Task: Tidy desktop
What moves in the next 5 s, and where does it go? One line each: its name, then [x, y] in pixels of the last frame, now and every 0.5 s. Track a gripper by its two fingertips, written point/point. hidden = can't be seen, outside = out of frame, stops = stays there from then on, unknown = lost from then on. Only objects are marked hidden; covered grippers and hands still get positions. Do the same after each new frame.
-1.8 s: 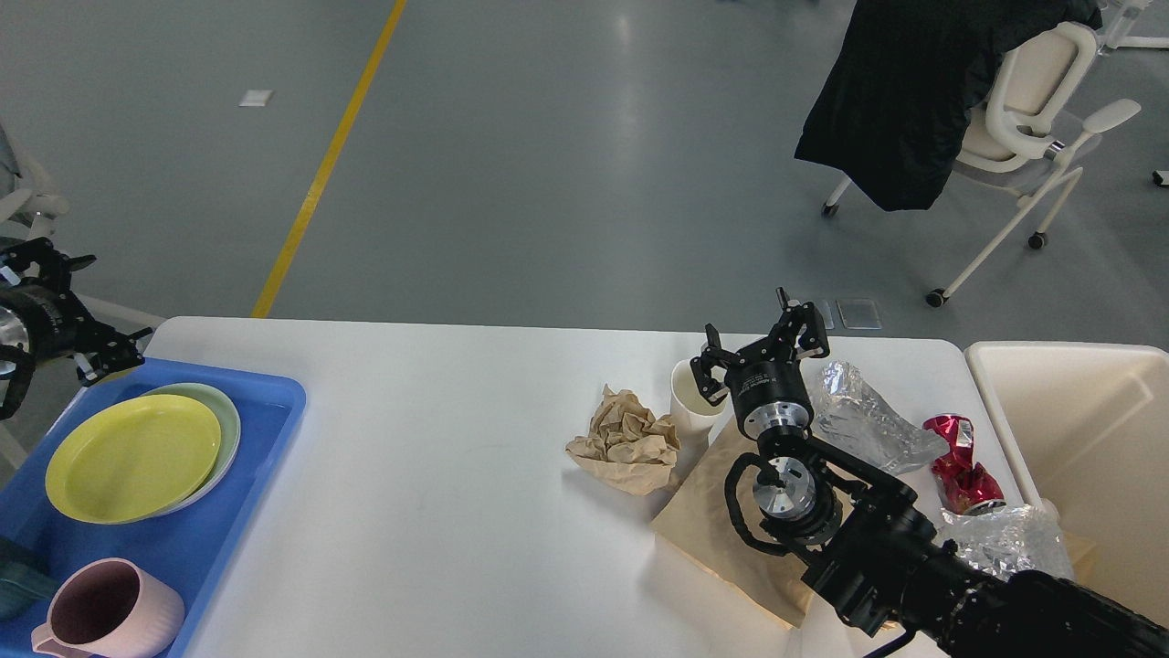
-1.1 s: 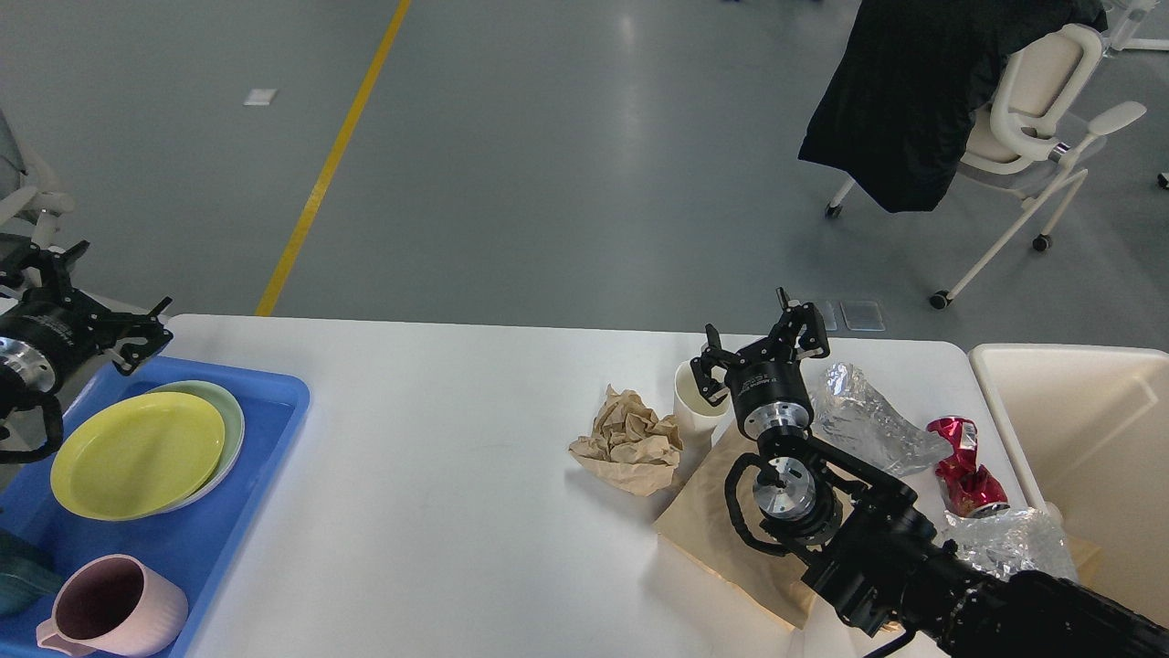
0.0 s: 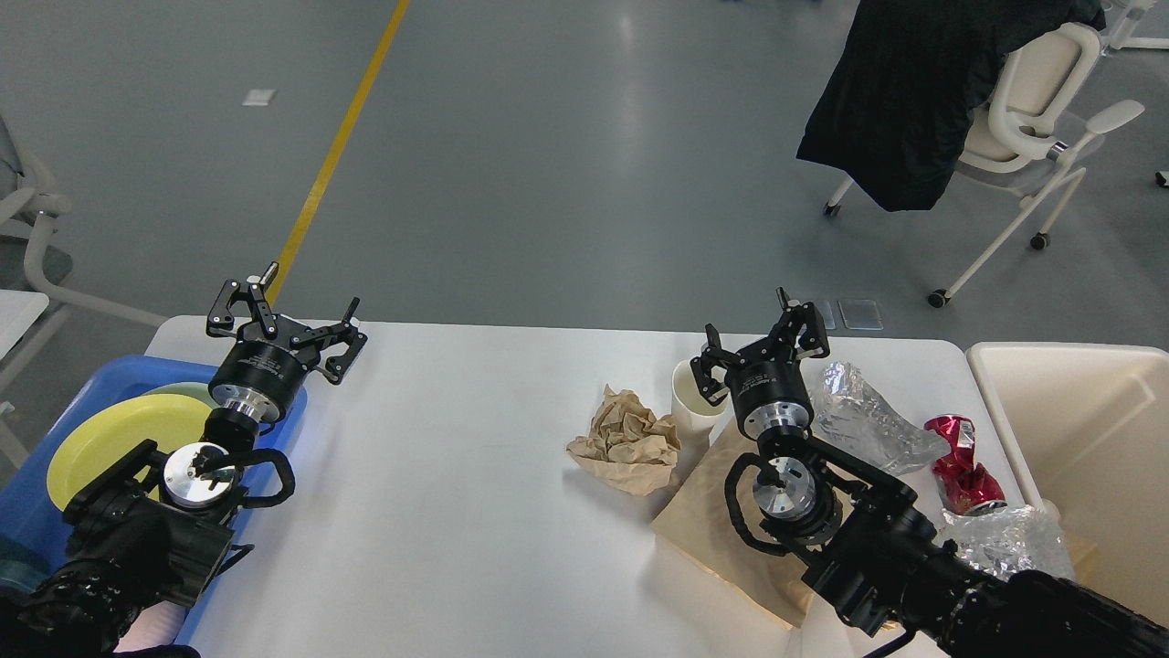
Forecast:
robot's right gripper: [779, 291]/[716, 324] [779, 291]/[716, 324] [779, 291]/[716, 324] [778, 291]/[715, 324] [779, 147]/[717, 193] outside outside [696, 37]/[751, 81] [663, 73]/[724, 125] [661, 72]/[721, 125] [650, 91]/[711, 145]

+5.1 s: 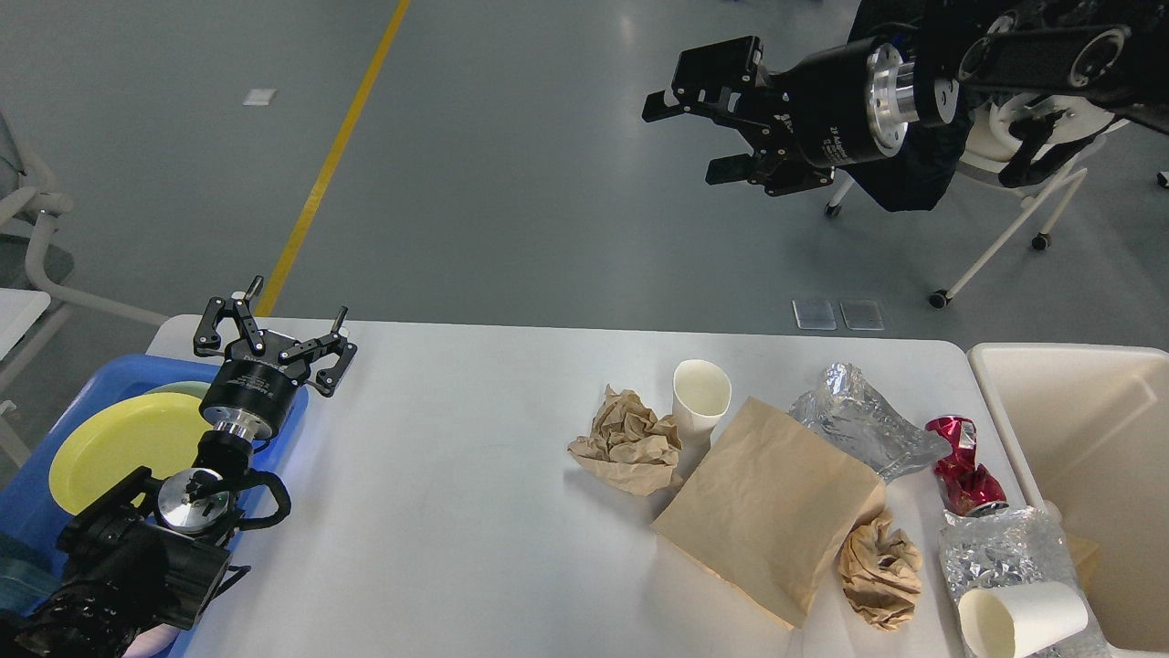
flat brown paper bag: [769, 506] [769, 506] [769, 506] [769, 506] [769, 506] [769, 506] [769, 506] [769, 506] [769, 506] [760, 524] [774, 535]
crumpled brown paper ball: [880, 570] [880, 570] [880, 570] [880, 570] [880, 570] [880, 570] [880, 570] [881, 572] [882, 582] [857, 585] [872, 583]
crumpled foil tray: [862, 424] [862, 424] [862, 424] [862, 424] [862, 424] [862, 424] [862, 424] [862, 424] [862, 424] [866, 422] [864, 398]
robot's right gripper: [643, 108]/[703, 163] [641, 200]/[709, 245] [688, 348]/[774, 367] [690, 349]/[778, 371] [707, 355]/[796, 377] [750, 394]/[830, 423] [808, 434]/[884, 465] [823, 463]/[893, 505] [801, 496]/[866, 540] [813, 530]/[813, 530] [813, 526]/[813, 526]

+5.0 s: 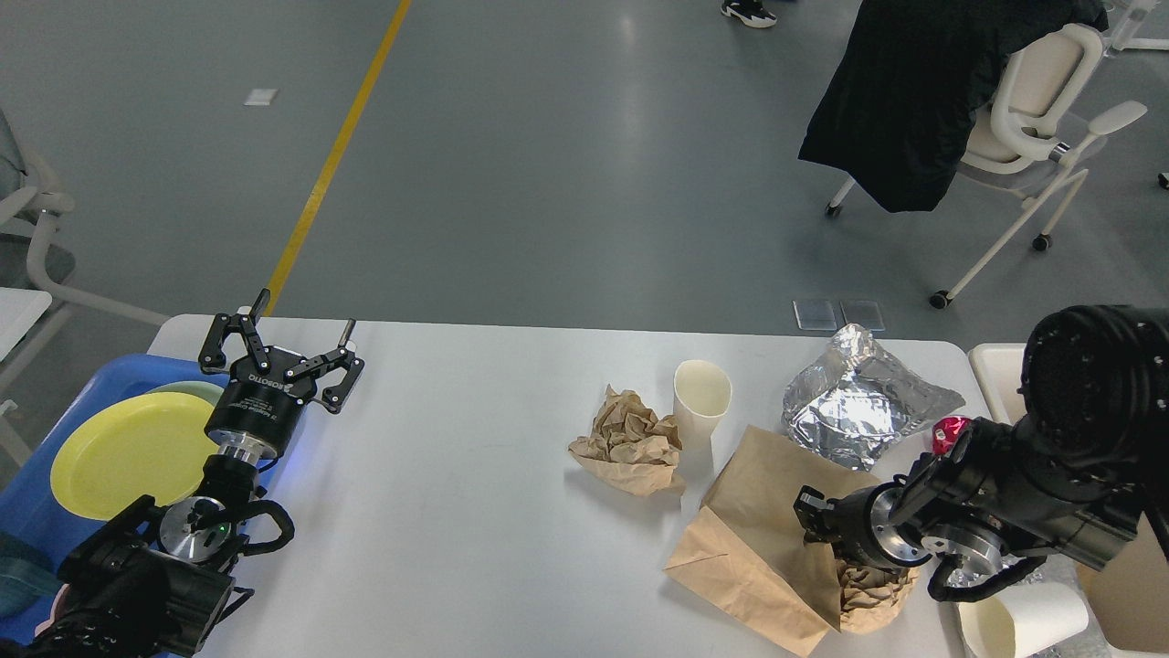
flat brown paper bag: [774, 536] [791, 520] [888, 459] [1013, 404] [1158, 428] hidden [1119, 546] [1099, 552] [1087, 556] stops
robot's right gripper: [814, 526]/[814, 526] [841, 498]/[841, 498] [833, 357]/[833, 357] [936, 293]/[936, 293] outside outside outside outside [995, 124]/[1062, 169] [739, 399]/[820, 425] [841, 487]/[924, 513]

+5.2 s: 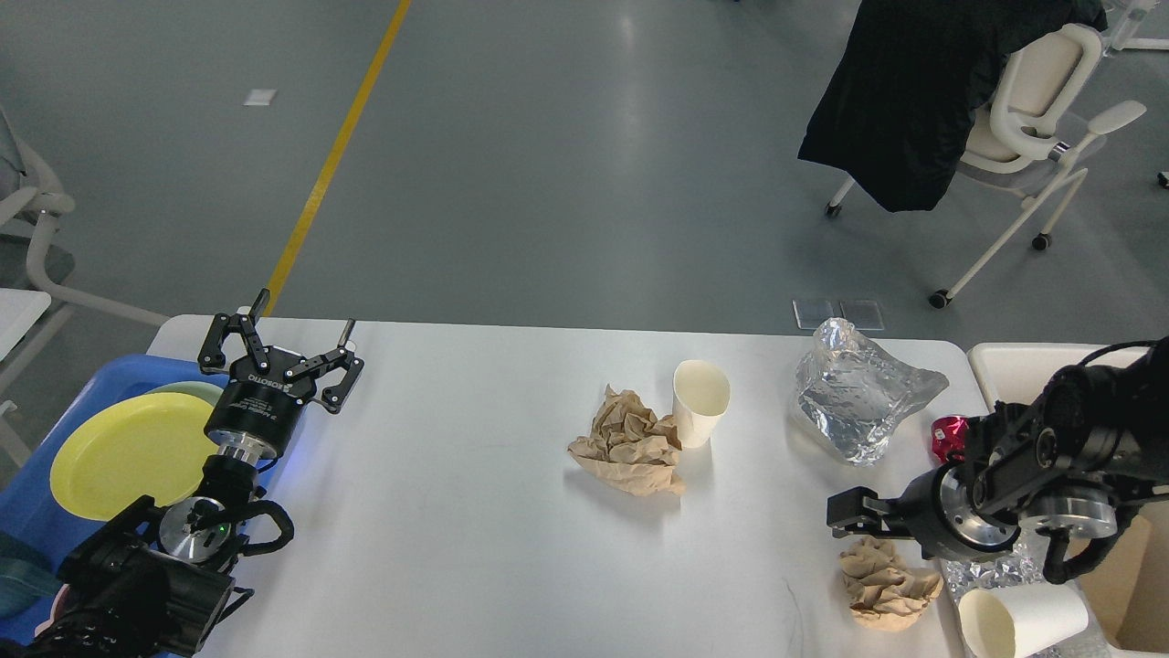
flat brown paper bag: [1087, 556] [1087, 556] [1087, 556] [1087, 556] [1087, 556] [1087, 556] [1087, 556] [1087, 556] [1089, 570] [1094, 585] [1098, 585]
crumpled brown paper ball: [889, 581] [893, 587] [891, 603] [897, 593] [897, 526] [879, 417] hidden hidden hidden [1114, 603] [1118, 634]
robot's right gripper: [842, 516]/[924, 536] [860, 552]/[939, 563] [874, 566]/[896, 568] [884, 577]/[884, 577] [897, 494]/[897, 494] [855, 384]/[855, 384] [1054, 293]/[1054, 293] outside outside outside [1038, 258]/[1109, 297]

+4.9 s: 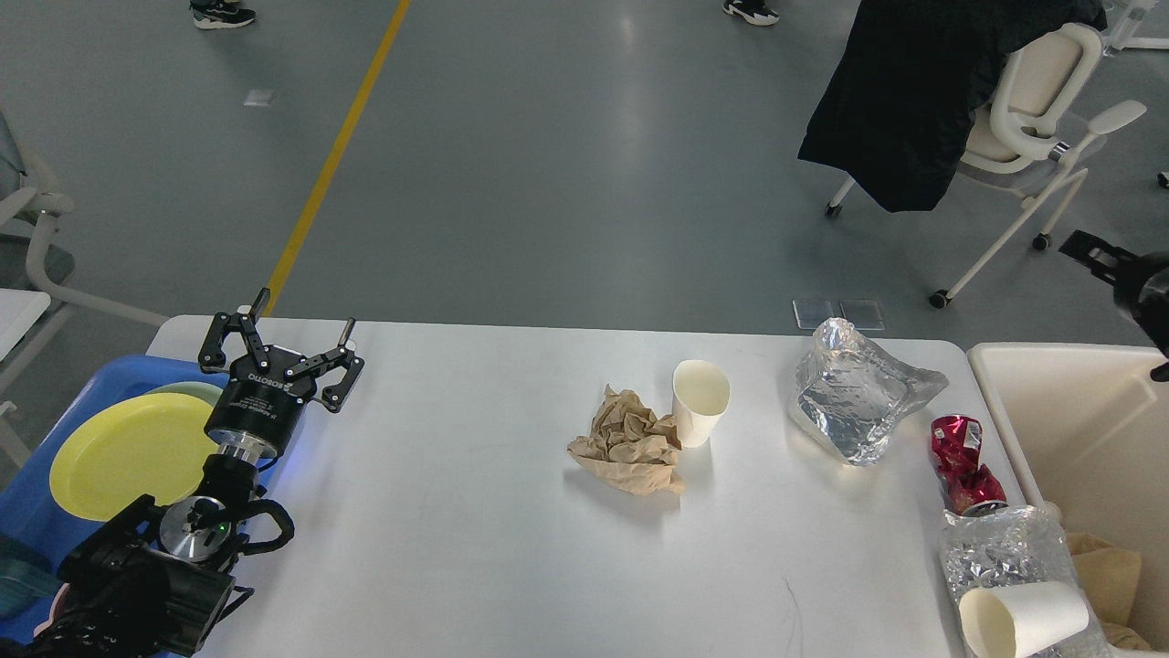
flat silver foil sheet: [1017, 585] [1017, 585] [1017, 585] [1017, 585] [1017, 585] [1017, 587] [1017, 590] [1014, 600] [1037, 597] [1062, 592] [1061, 551]
white paper cup: [1021, 618] [1021, 618] [1021, 618] [1021, 618] [1021, 618] [1022, 625] [1023, 633] [1010, 644] [1045, 644] [1084, 644] [1094, 591]
robot's right gripper: [1103, 242]/outside [874, 334]/[941, 371] [788, 415]/[865, 441] [907, 472]/[982, 515] [937, 525]/[1014, 570] [905, 512]/[981, 544] [918, 556]/[954, 567] [948, 574]/[948, 574] [966, 580]/[966, 580] [1008, 560]/[1008, 560] [991, 494]/[991, 494]

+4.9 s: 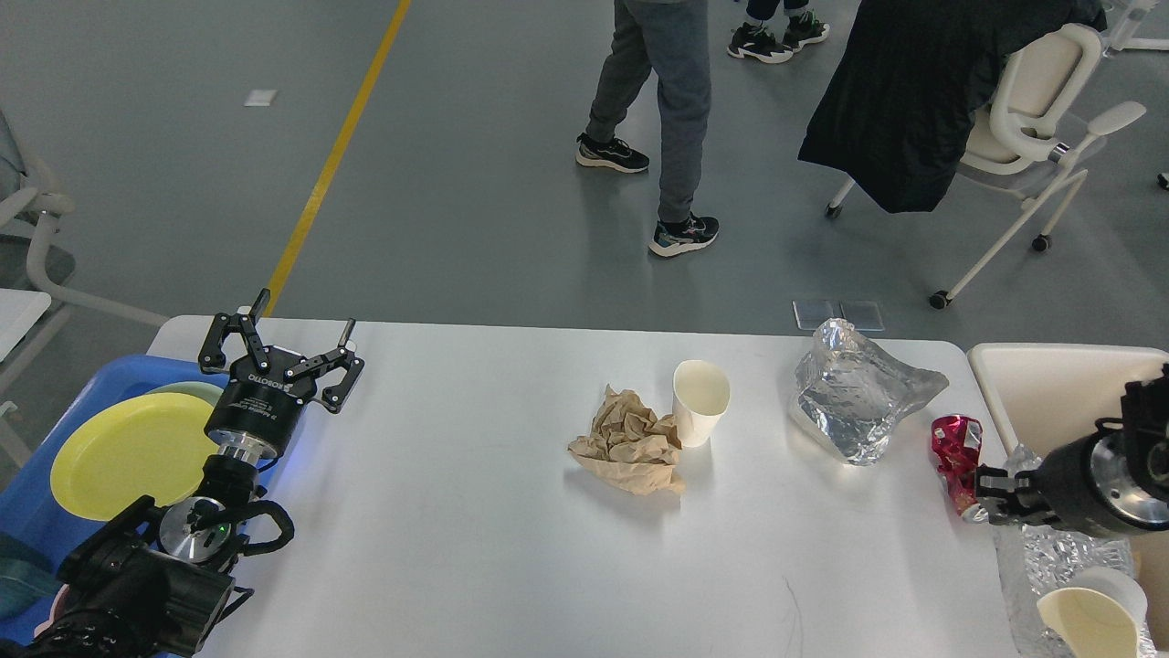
flat silver foil sheet: [1067, 563] [1039, 505] [1050, 501] [1145, 480] hidden hidden [1090, 567] stops
white paper cup: [1094, 614] [1092, 501] [1099, 485] hidden hidden hidden hidden hidden hidden hidden hidden
robot's right gripper: [1000, 512]/[1000, 512] [940, 414]/[940, 414] [951, 406]/[951, 406] [1090, 394]/[1090, 394] outside outside [1135, 445]/outside [1107, 342]/outside [896, 276]/[974, 296] [781, 421]/[866, 425] [789, 383]/[865, 396]

